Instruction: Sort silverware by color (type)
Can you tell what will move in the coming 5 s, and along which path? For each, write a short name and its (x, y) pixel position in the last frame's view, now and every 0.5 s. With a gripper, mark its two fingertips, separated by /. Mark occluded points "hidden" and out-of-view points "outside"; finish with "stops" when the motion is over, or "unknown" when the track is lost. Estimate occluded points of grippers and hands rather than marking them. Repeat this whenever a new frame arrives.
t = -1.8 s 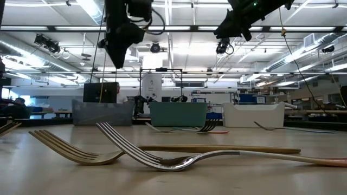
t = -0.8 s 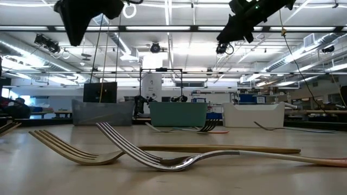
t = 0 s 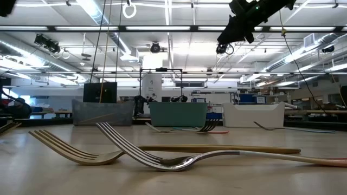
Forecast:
robot's left gripper: (2, 15)/(6, 13) outside outside outside outside outside outside outside/(5, 44) (134, 73)/(140, 70) (175, 79)/(180, 77) (177, 80)/(182, 78)
robot's right gripper: (218, 40)/(220, 43) (222, 47)/(225, 50) (228, 47)/(231, 52) (236, 32)/(239, 40) (252, 48)/(255, 55) (260, 47)/(262, 55) (247, 33)/(249, 43) (252, 15)/(252, 27) (257, 63)/(260, 68) (276, 102)/(279, 102) (279, 121)/(282, 120)

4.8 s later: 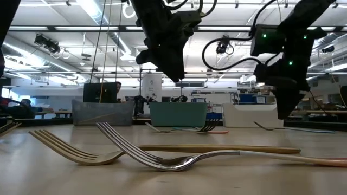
blue-handled silver fork: (294, 128) (294, 128) (295, 128) (274, 110) (231, 75) (229, 84) (240, 103) hidden hidden hidden hidden
robot's left gripper: (177, 80)/(182, 77) (177, 81)/(181, 79) (175, 84)/(179, 82) (171, 88)/(175, 86) (175, 83)/(179, 82) (177, 72)/(180, 70) (170, 74)/(172, 73) (168, 76)/(170, 75) (177, 73)/(180, 72) (185, 64)/(187, 61) (180, 46)/(181, 40)
robot's right gripper: (281, 119)/(284, 119) (279, 128)/(282, 127) (285, 134)/(285, 133) (270, 116)/(270, 116) (218, 65)/(218, 65) (226, 83)/(226, 83) (240, 107)/(241, 107) (238, 94)/(240, 94) (234, 61)/(236, 61) (233, 44)/(235, 46) (230, 39)/(232, 42)

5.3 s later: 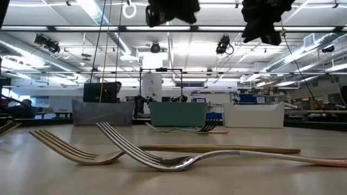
pink-handled silver fork: (223, 153) (223, 153) (223, 153) (223, 153) (226, 152) (227, 153) (200, 77) (191, 77) (182, 77) (174, 80) (167, 87)
robot's left gripper: (192, 20)/(194, 10) (204, 32)/(209, 17) (215, 102)/(222, 97) (214, 130)/(221, 128) (214, 161)/(223, 162) (221, 159)/(222, 159) (210, 75)/(211, 74) (208, 63)/(208, 63) (194, 72)/(195, 72) (185, 78)/(185, 78) (173, 87)/(174, 87)
robot's right gripper: (243, 37)/(245, 42) (257, 30)/(259, 35) (262, 30)/(264, 35) (261, 31)/(263, 36) (262, 32)/(264, 37) (262, 33)/(263, 38) (263, 34)/(264, 39) (259, 45)/(261, 48) (239, 47)/(241, 49) (235, 47)/(237, 48) (237, 53)/(240, 54)

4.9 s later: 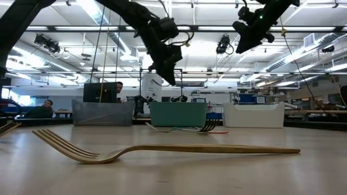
pink-handled silver fork: (167, 86) (168, 92) (170, 98) hidden hidden hidden hidden hidden hidden hidden hidden
robot's left gripper: (174, 84)/(174, 84) (177, 91)/(177, 90) (179, 99)/(179, 99) (181, 102)/(181, 102) (180, 97)/(182, 96) (143, 80)/(145, 79) (125, 67)/(128, 67) (82, 47)/(87, 47) outside outside outside
robot's right gripper: (237, 53)/(239, 53) (237, 54)/(240, 54) (238, 54)/(241, 55) (237, 53)/(240, 53) (237, 53)/(240, 53) (239, 55)/(242, 55) (237, 56)/(239, 57) (243, 62)/(245, 63) (242, 53)/(244, 56) (244, 40)/(246, 44) (246, 37)/(248, 41)

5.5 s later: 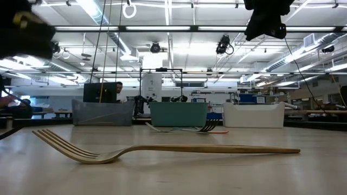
gold fork: (10, 95) (54, 78) (98, 61) (106, 82) (106, 98) hidden hidden hidden hidden hidden hidden
robot's left gripper: outside (92, 41)/(92, 41) (115, 53)/(115, 53) (125, 83)/(125, 84) (121, 102)/(121, 102) (120, 101)/(121, 102) (141, 78)/(143, 77) (157, 63)/(159, 62) stops
robot's right gripper: (246, 36)/(248, 40) (244, 31)/(245, 35) (234, 41)/(236, 43) (228, 44)/(230, 47) (246, 57)/(250, 60) (288, 55)/(294, 58) outside outside outside outside (317, 92)/(318, 93)

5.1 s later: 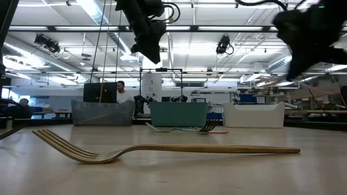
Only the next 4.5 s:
pink-handled silver fork: (298, 82) (224, 56) (199, 55) (186, 62) (179, 70) (166, 92) (171, 100) hidden hidden hidden
robot's left gripper: (157, 64)/(159, 62) (176, 50)/(178, 48) (186, 58)/(187, 57) (186, 69)/(187, 67) (172, 79)/(172, 79) (172, 97)/(172, 97) (174, 103)/(174, 102) (156, 86)/(157, 84) (147, 45)/(148, 42) (144, 32)/(145, 29)
robot's right gripper: (291, 82)/(291, 83) (221, 47)/(221, 47) (200, 53)/(200, 54) (188, 57)/(188, 57) (185, 56)/(187, 60) (194, 47)/(196, 52) (197, 51)/(199, 56) (192, 54)/(195, 59) (189, 84)/(193, 90) (190, 113)/(195, 117)

